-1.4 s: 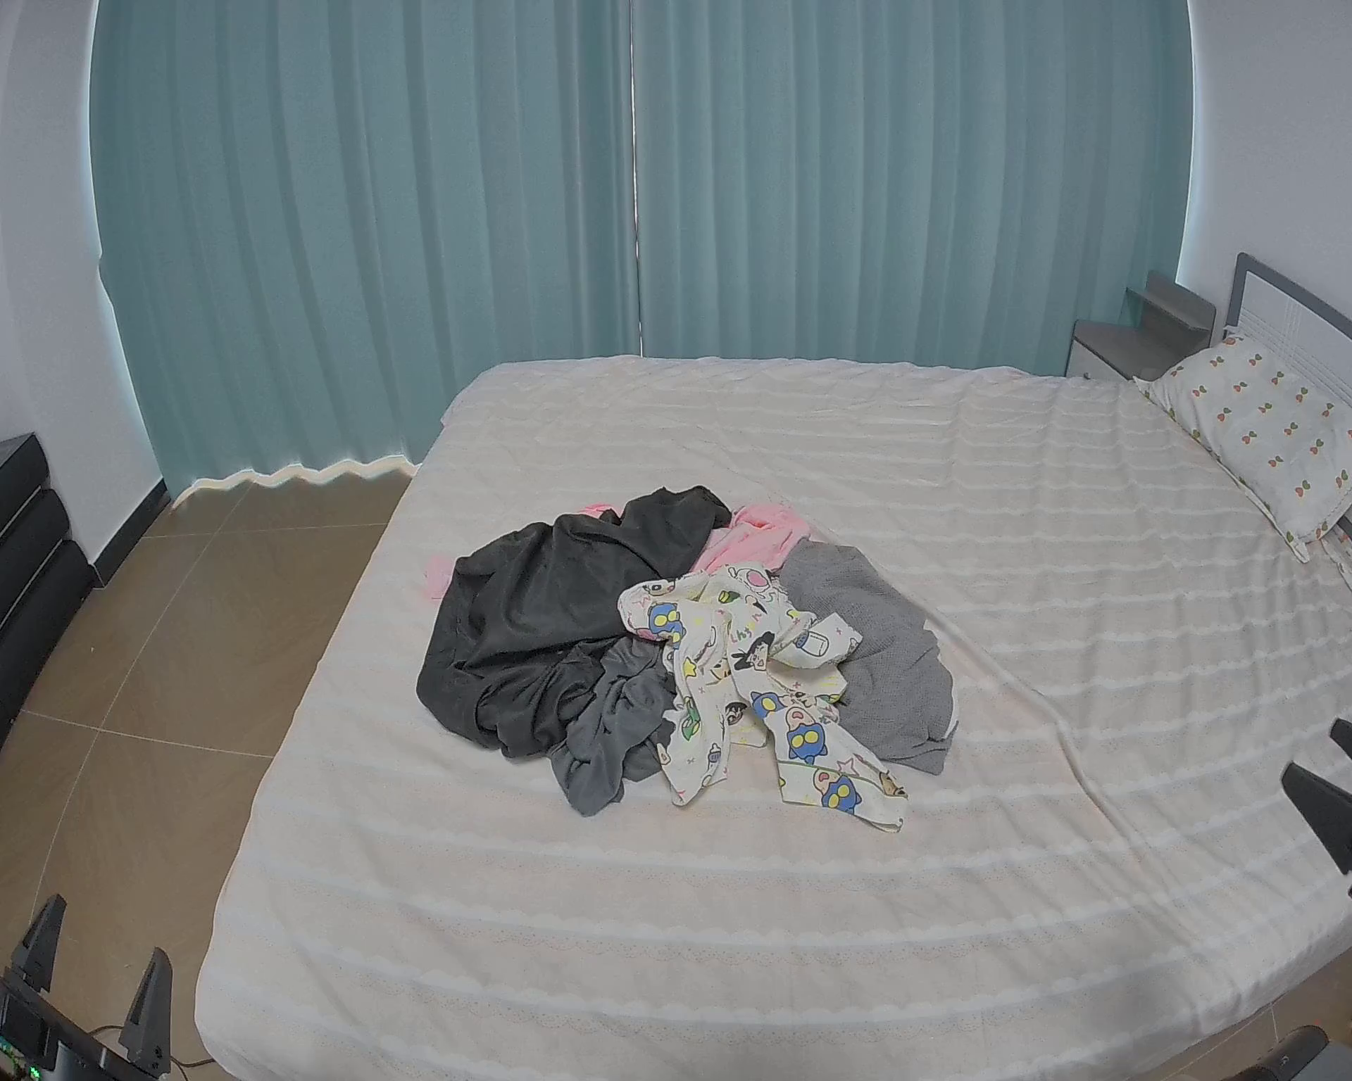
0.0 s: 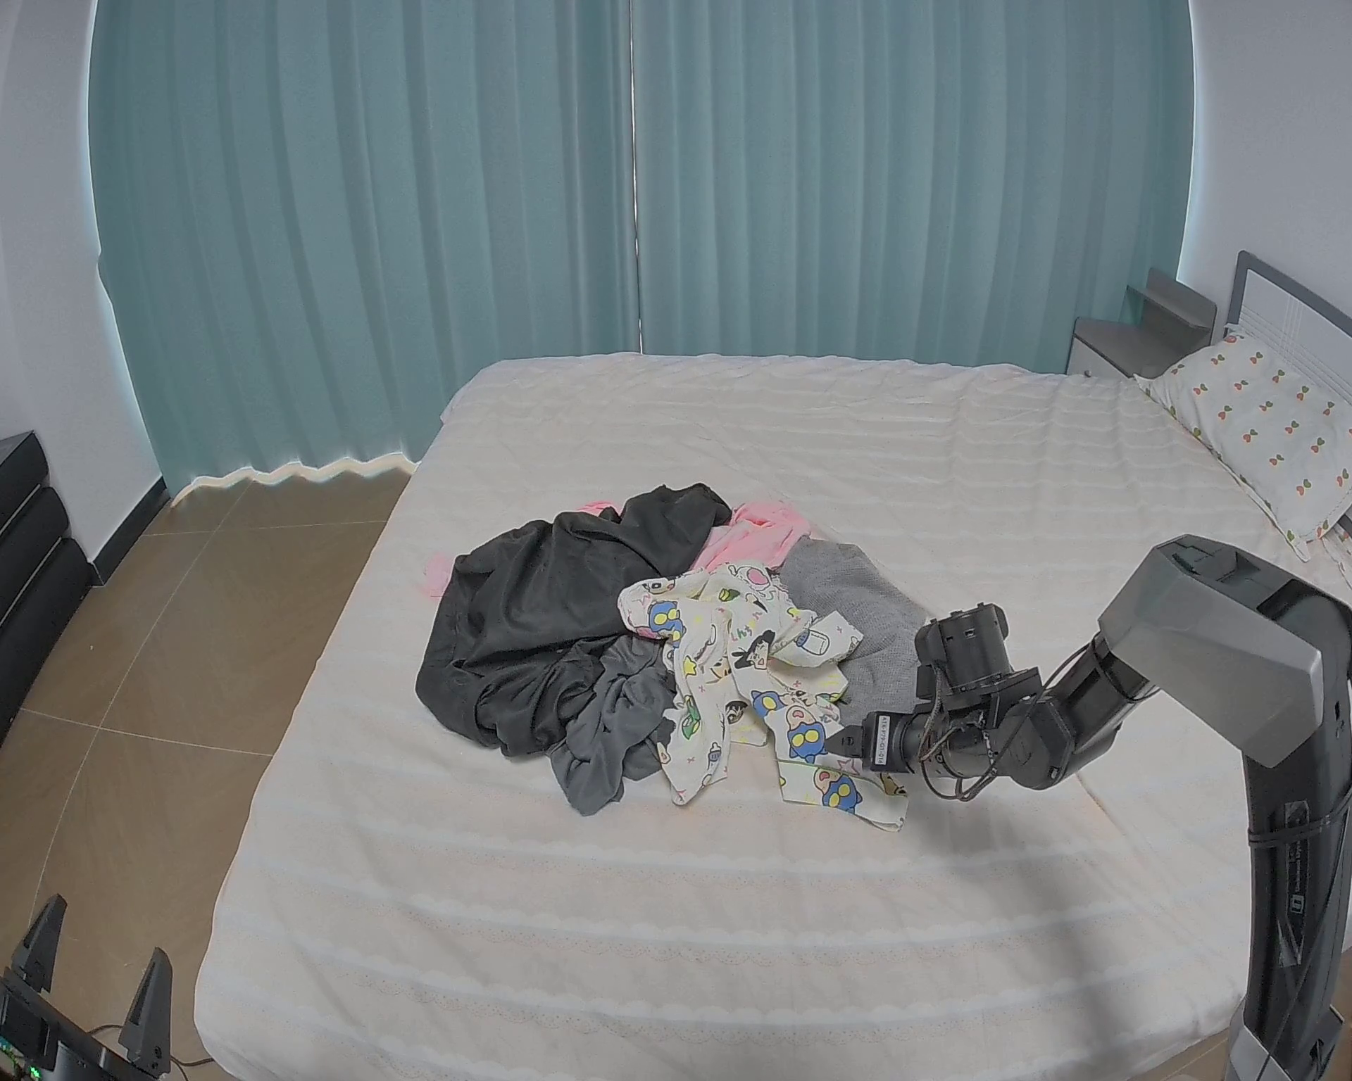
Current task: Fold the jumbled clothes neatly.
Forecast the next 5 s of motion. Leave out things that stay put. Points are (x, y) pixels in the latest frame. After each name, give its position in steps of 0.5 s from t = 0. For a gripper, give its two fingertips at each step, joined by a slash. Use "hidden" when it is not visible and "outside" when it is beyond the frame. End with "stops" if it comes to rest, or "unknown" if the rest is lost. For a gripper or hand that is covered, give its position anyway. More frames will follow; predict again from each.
white cartoon-print pajama shirt: (752, 682) (751, 682) (751, 682) (752, 681) (763, 677) (792, 681) (834, 662) (848, 631) (848, 622) stops
robot's left gripper: (65, 900)/(161, 952) (65, 900)/(161, 952) (64, 900)/(160, 952) (64, 900)/(160, 952) (64, 900)/(161, 952) outside/(71, 886) (121, 698)/(196, 816) (412, 759)/(508, 886) (493, 650)/(642, 718) (619, 658)/(772, 710) (622, 667)/(768, 695)
robot's right gripper: (830, 745)/(912, 750) (787, 774)/(871, 769) (824, 761)/(846, 762) (836, 784)/(842, 784) (869, 790)/(874, 791) (907, 667)/(912, 668) (908, 449)/(913, 452) (894, 288)/(898, 294) (884, 269)/(888, 275) stops

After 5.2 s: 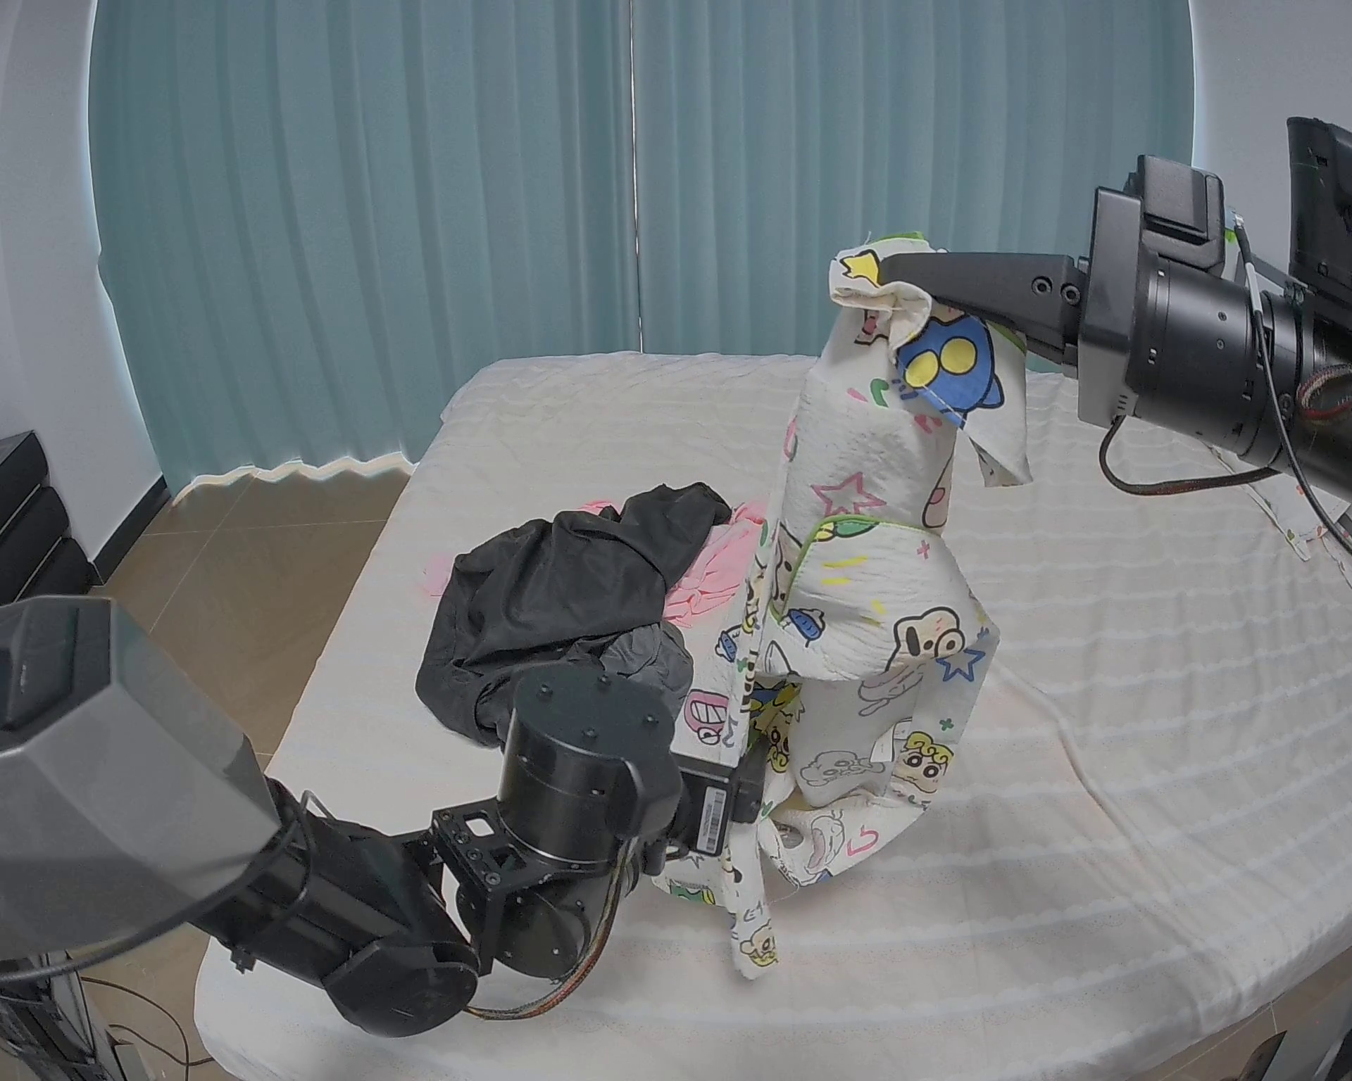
white cartoon-print pajama shirt: (851, 621) (850, 623) (850, 629) (850, 639) (851, 648) (845, 655) (800, 554) (762, 443) (765, 528) (773, 606) (774, 591)
robot's left gripper: (607, 720)/(744, 755) (593, 783)/(720, 822) (625, 823)/(746, 861) (629, 856)/(743, 892) (670, 861)/(676, 863) (585, 684)/(591, 684) (491, 299)/(497, 296) (425, 237)/(431, 233) (431, 376)/(437, 373) (454, 432)/(459, 429) (462, 418)/(468, 416)
robot's right gripper: (884, 268)/(888, 275) (884, 278)/(888, 284) (886, 286)/(890, 292) (890, 290)/(895, 296) (897, 312)/(902, 318) (982, 364)/(986, 369) (1017, 267)/(1021, 272) (1037, 204)/(1041, 209) (1011, 348)/(1015, 352) (952, 401)/(956, 405) (945, 359)/(950, 363)

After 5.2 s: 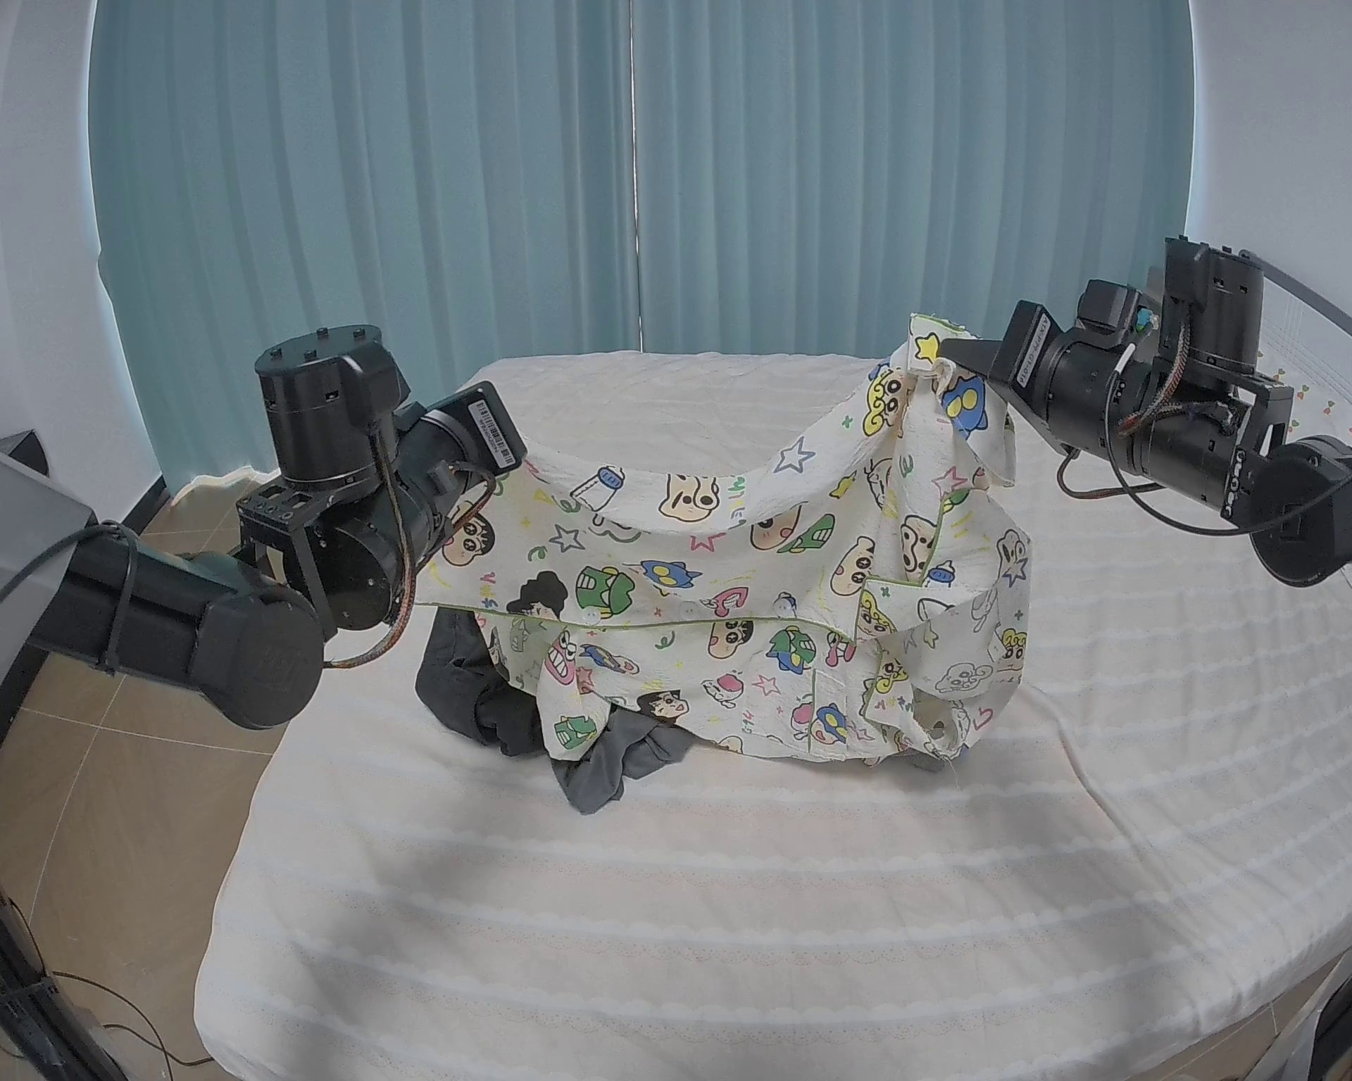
white cartoon-print pajama shirt: (775, 581) (777, 581) (780, 567) (785, 555) (790, 560) (794, 572) (798, 585) (789, 589) (763, 605) (746, 607) (767, 590)
robot's left gripper: (470, 406)/(476, 404) (502, 398)/(507, 396) (510, 415)/(516, 412) (498, 417)/(504, 415) (471, 399)/(477, 395) (486, 407)/(492, 404) (525, 406)/(531, 403) (571, 381)/(577, 378) (575, 397)/(580, 395) (591, 415)/(597, 413) (638, 405)/(644, 403)
robot's right gripper: (941, 351)/(946, 355) (919, 348)/(924, 352) (931, 337)/(935, 342) (916, 313)/(920, 319) (939, 262)/(943, 268) (943, 247)/(947, 254) (933, 254)/(937, 261) (888, 269)/(893, 275) (852, 296)/(857, 301) (855, 309)/(860, 314) (908, 270)/(913, 275)

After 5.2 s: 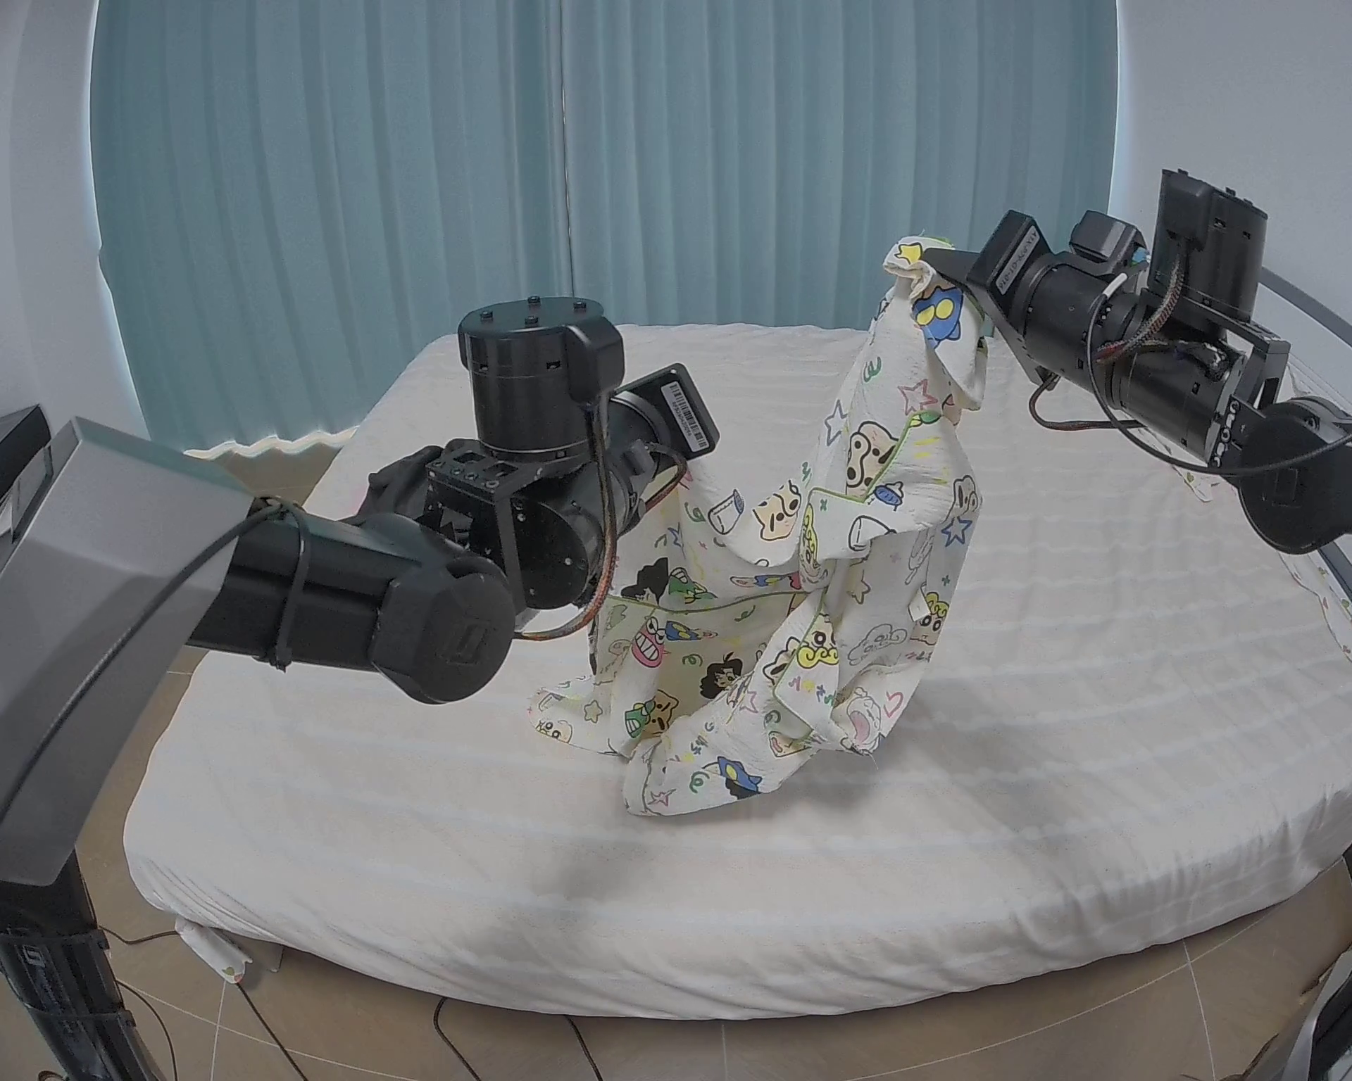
white cartoon-print pajama shirt: (784, 581) (797, 574) (806, 570) (811, 568) (821, 562) (837, 540) (858, 580) (859, 655) (838, 655) (813, 633) (800, 628)
robot's left gripper: (651, 396)/(657, 393) (667, 387)/(673, 385) (668, 389)/(675, 387) (668, 390)/(674, 387) (665, 389)/(672, 386) (651, 383)/(657, 380) (630, 367)/(637, 363) (641, 494)/(648, 491) (627, 470)/(633, 467) (594, 408)/(599, 406) (580, 381)/(585, 379)
robot's right gripper: (930, 259)/(935, 265) (950, 239)/(954, 245) (957, 242)/(961, 248) (963, 239)/(967, 244) (966, 242)/(970, 247) (984, 236)/(987, 242) (1031, 203)/(1033, 210) (1014, 307)/(1016, 314) (1006, 338)/(1009, 344) (1021, 374)/(1024, 377) (1020, 360)/(1024, 362)

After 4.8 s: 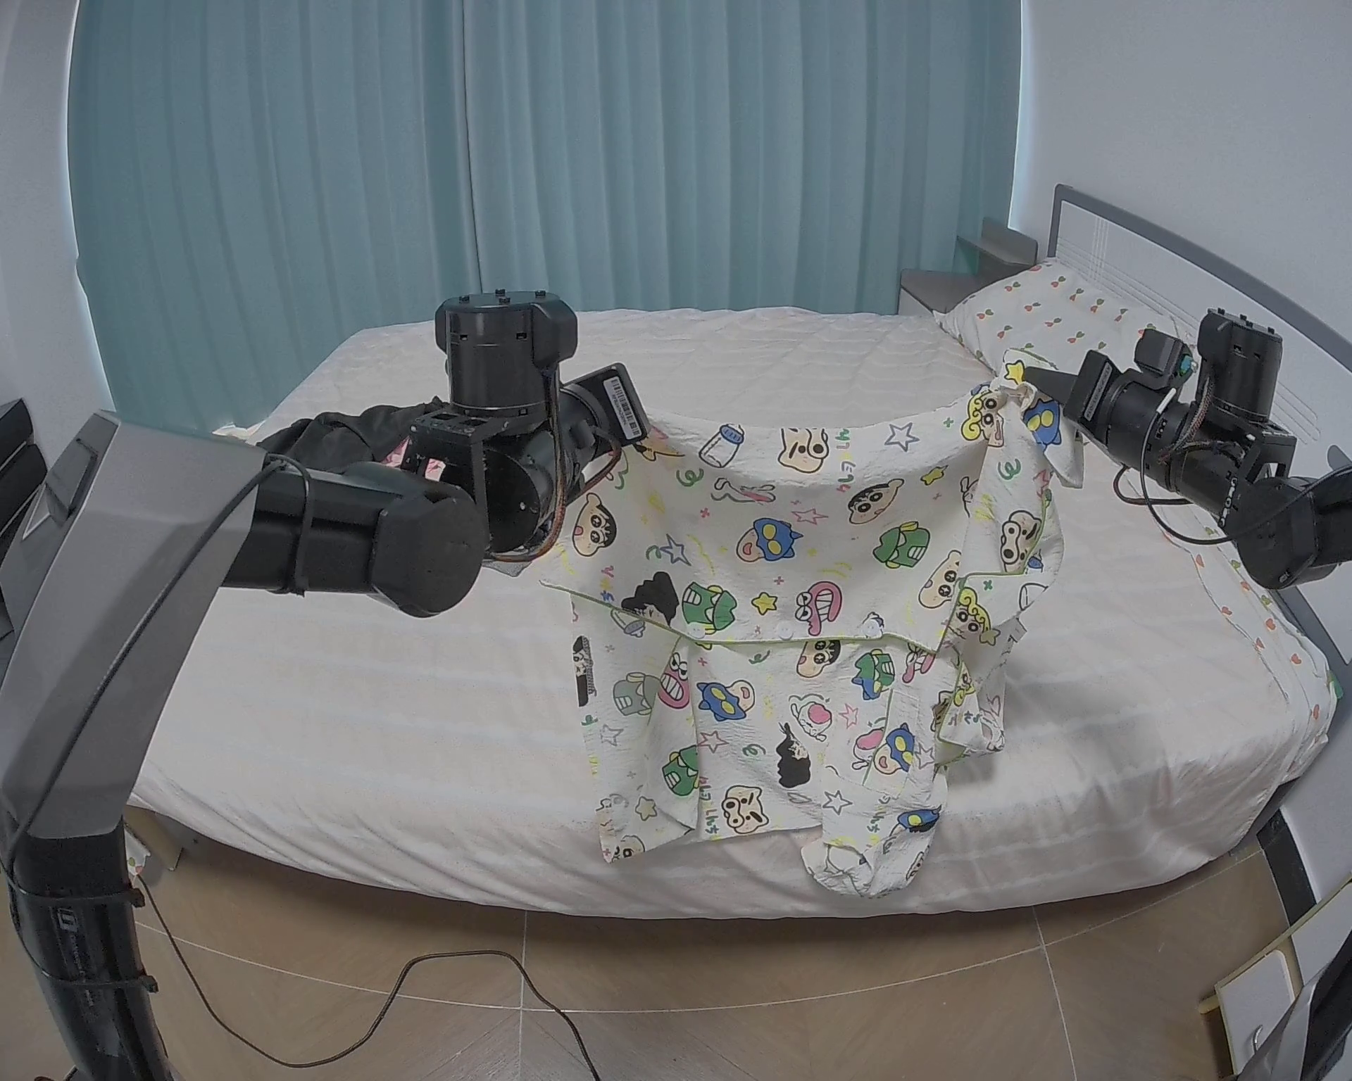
white cartoon-print pajama shirt: (798, 621) (803, 639) (808, 657) (809, 688) (816, 728) (822, 764) (823, 809) (819, 845) stops
robot's left gripper: (581, 396)/(587, 393) (568, 377)/(573, 375) (586, 392)/(591, 390) (600, 547)/(605, 546) (598, 664)/(602, 663) (594, 691)/(599, 691) (614, 703)/(618, 703) (618, 725)/(623, 725) (569, 708)/(654, 712) (546, 689)/(631, 690) (538, 730)/(626, 738)
robot's right gripper: (1028, 373)/(1031, 376) (1020, 356)/(1023, 359) (1012, 370)/(1015, 372) (998, 414)/(1001, 416) (989, 465)/(993, 467) (990, 473)/(994, 474) (997, 502)/(1000, 504) (989, 567)/(995, 570) (984, 541)/(1038, 571) (997, 561)/(1035, 618) (1025, 564)/(1060, 628)

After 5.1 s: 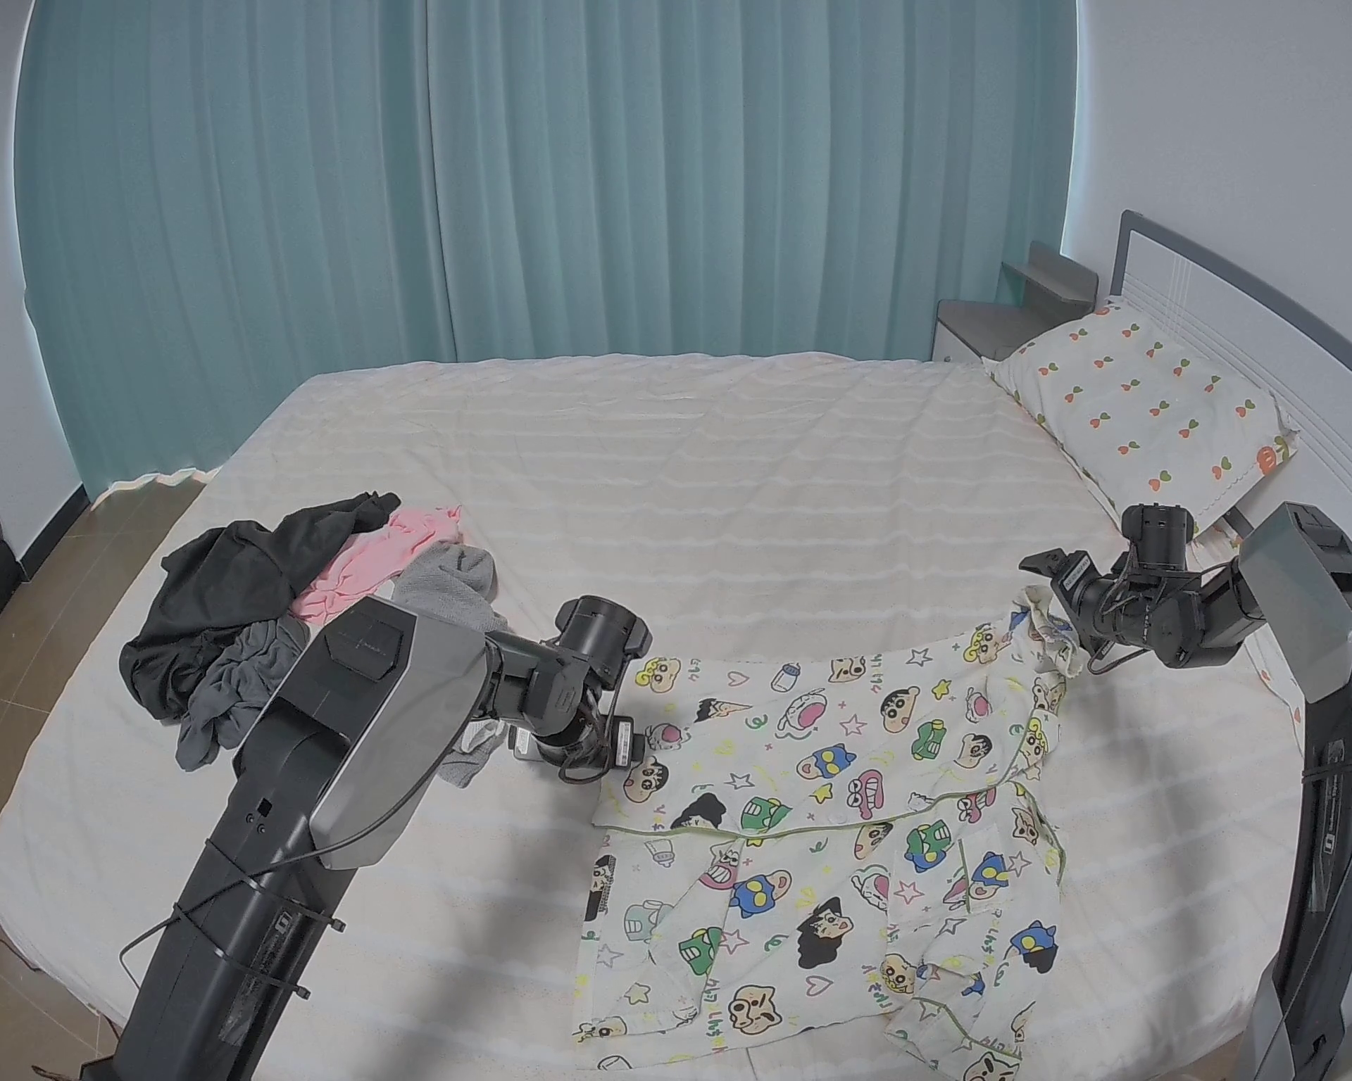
robot's left gripper: (536, 761)/(625, 772) (566, 739)/(663, 741) (541, 751)/(663, 780) (443, 829)/(594, 953) (358, 707)/(497, 852) (202, 634)/(329, 719) (56, 596)/(171, 637) outside/(102, 543) (166, 690)/(282, 651) (436, 814)/(537, 760) (586, 931)/(693, 912)
robot's right gripper: (1027, 571)/(1067, 630) (1028, 593)/(1080, 628) (1025, 609)/(1078, 645) (1037, 642)/(1092, 670) (1059, 627)/(1115, 656) (1066, 613)/(1121, 643) (1067, 609)/(1123, 638) (1065, 614)/(1120, 643) (1061, 634)/(1117, 662) (1057, 653)/(1105, 683) (1046, 711)/(1086, 745)

